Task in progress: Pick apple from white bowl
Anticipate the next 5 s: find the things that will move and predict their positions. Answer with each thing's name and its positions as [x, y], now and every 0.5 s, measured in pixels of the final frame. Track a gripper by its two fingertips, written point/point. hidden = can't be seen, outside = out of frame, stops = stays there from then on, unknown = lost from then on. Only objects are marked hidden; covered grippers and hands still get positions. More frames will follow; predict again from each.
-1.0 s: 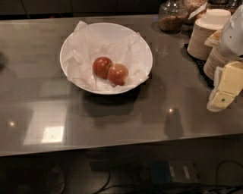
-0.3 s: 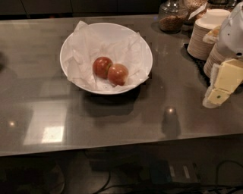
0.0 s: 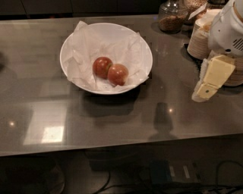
robot gripper with yellow fingers: [197, 99]/[195, 34] [185, 93]/[185, 31] [179, 92]/[181, 31] [158, 84]/[164, 28] [146, 79]/[152, 31] [137, 75]/[143, 36] [129, 76]/[136, 41] [122, 82]/[126, 47] [115, 83]/[119, 51] [113, 85]/[117, 55] [113, 86]/[116, 61]

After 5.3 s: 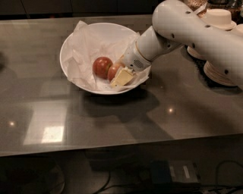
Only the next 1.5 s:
light red apple: [118, 74] [120, 74] [128, 66] [141, 49]
robot gripper with yellow fingers: [113, 86]/[116, 65] [114, 85]/[117, 66] [123, 78]/[126, 58] [135, 64]/[138, 41]

